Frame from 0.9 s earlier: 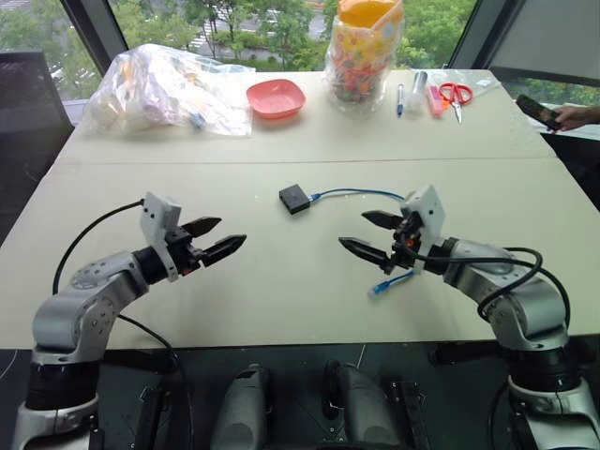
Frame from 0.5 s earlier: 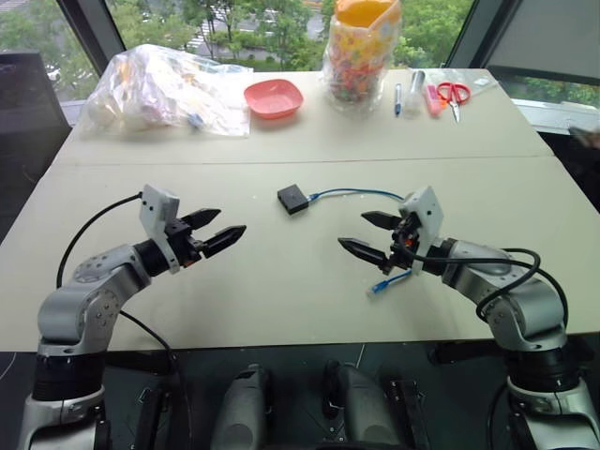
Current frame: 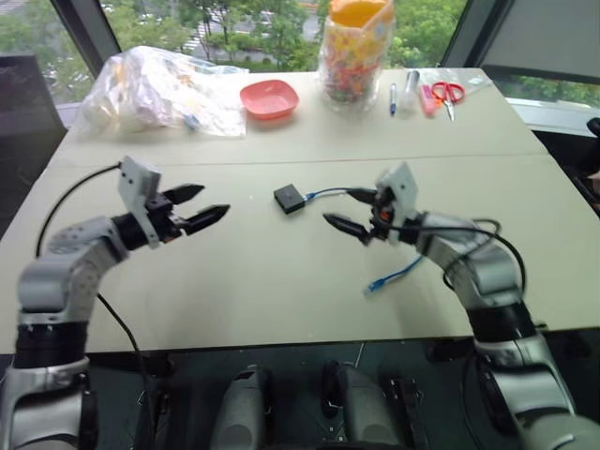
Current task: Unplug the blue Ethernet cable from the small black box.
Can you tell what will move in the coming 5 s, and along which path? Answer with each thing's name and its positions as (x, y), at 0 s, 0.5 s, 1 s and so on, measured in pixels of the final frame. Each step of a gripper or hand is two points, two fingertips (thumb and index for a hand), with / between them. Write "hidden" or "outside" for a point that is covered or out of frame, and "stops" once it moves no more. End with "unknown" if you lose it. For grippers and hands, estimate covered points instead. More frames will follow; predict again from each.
small black box: (289, 199) (286, 199) (277, 201) (274, 202) (272, 204) (272, 207) (283, 187) (282, 160) (273, 160) (264, 152) (263, 138)
blue Ethernet cable: (387, 224) (384, 225) (376, 224) (373, 223) (373, 225) (375, 228) (382, 224) (379, 216) (373, 215) (368, 209) (369, 198)
left gripper: (204, 187)/(230, 205) (203, 207)/(228, 229) (198, 210)/(226, 230) (204, 210)/(233, 229) (214, 205)/(241, 224) (213, 200)/(240, 218) (210, 174)/(233, 185) (227, 152)/(244, 157) (265, 145)/(278, 150) (263, 137)/(272, 141) (260, 121)/(265, 125)
right gripper: (345, 190)/(322, 214) (321, 186)/(303, 204) (296, 194)/(279, 218) (289, 198)/(270, 223) (285, 205)/(278, 216) (285, 209)/(283, 215) (296, 192)/(295, 197) (297, 164)/(296, 170) (289, 163)/(288, 171) (326, 154)/(308, 177) (322, 146)/(303, 157)
human hand: (589, 177)/(594, 190) (586, 178)/(594, 189) (573, 173)/(585, 184) (568, 171)/(581, 183) (568, 170)/(581, 181) (571, 170)/(583, 182) (577, 173)/(588, 184) (580, 175)/(590, 186) (579, 179)/(590, 189) (578, 176)/(589, 187) (577, 173)/(589, 185)

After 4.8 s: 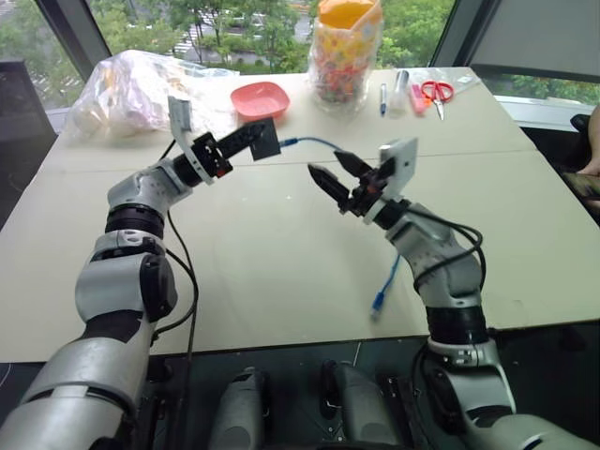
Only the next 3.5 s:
small black box: (262, 139) (263, 137) (266, 138) (271, 141) (235, 129) (226, 130) (279, 155) (294, 165)
blue Ethernet cable: (366, 201) (374, 194) (380, 191) (385, 191) (418, 200) (463, 201) (482, 201) (472, 219)
left gripper: (260, 123)/(266, 126) (260, 119)/(264, 123) (262, 120)/(266, 123) (266, 122)/(270, 125) (229, 112)/(233, 115) (222, 114)/(227, 119) (280, 142)/(286, 148) (295, 154)/(302, 160)
right gripper: (333, 150)/(307, 164) (307, 139)/(297, 145) (295, 137)/(292, 139) (294, 139)/(291, 141) (336, 130)/(332, 133) (398, 118)/(393, 121) (414, 135)/(409, 139) (393, 167)/(388, 172)

